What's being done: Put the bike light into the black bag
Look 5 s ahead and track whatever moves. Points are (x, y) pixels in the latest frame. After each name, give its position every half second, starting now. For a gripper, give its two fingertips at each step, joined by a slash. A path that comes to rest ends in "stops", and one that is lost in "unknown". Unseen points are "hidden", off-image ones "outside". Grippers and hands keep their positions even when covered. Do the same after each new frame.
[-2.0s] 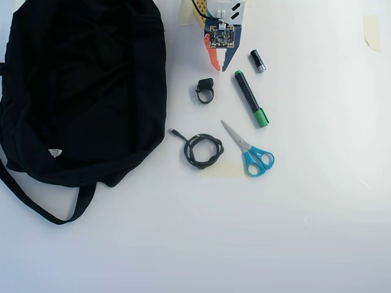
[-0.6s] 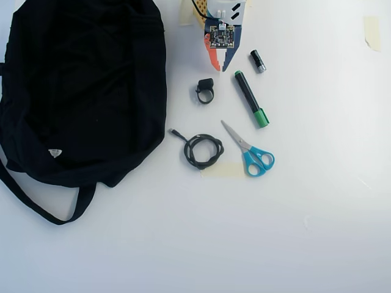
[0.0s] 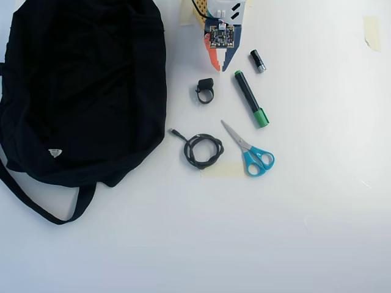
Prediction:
orange and blue gripper: (219, 71)/(223, 71) (219, 71)/(223, 71) (219, 71)/(223, 71) (224, 82)/(229, 83) (236, 92)/(241, 93) (240, 103)/(246, 104) (221, 125)/(227, 127) (213, 129)/(219, 131) (200, 105)/(205, 105) (194, 90)/(200, 90) (194, 97)/(202, 95)

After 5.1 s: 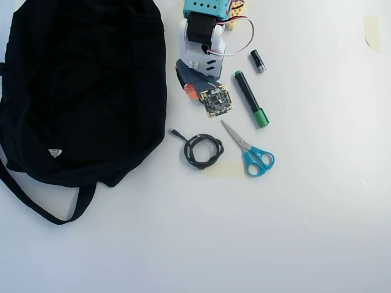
black bike light with strap: (205, 90) (205, 90) (205, 90) (205, 90) (205, 90) hidden hidden hidden (208, 104) (207, 98) (195, 93)
orange and blue gripper: (194, 99)/(202, 96) (176, 96)/(211, 90) (171, 96)/(212, 90) (175, 98)/(211, 90) (183, 99)/(211, 90) (183, 101)/(207, 93) (187, 104)/(206, 97) (193, 106)/(206, 102) (197, 107)/(205, 105) (195, 101)/(203, 100) (181, 92)/(188, 91)

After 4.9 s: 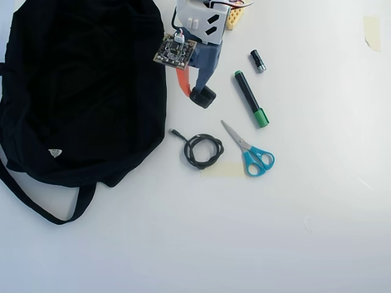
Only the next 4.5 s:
black bike light with strap: (203, 96) (162, 81) (120, 65) (87, 53) stops
orange and blue gripper: (189, 96)/(196, 95) (150, 77)/(156, 78) (111, 59)/(117, 62) (92, 45)/(98, 50) (154, 49)/(161, 53) (206, 51)/(211, 53) (210, 59)/(214, 60) (213, 67)/(217, 68) stops

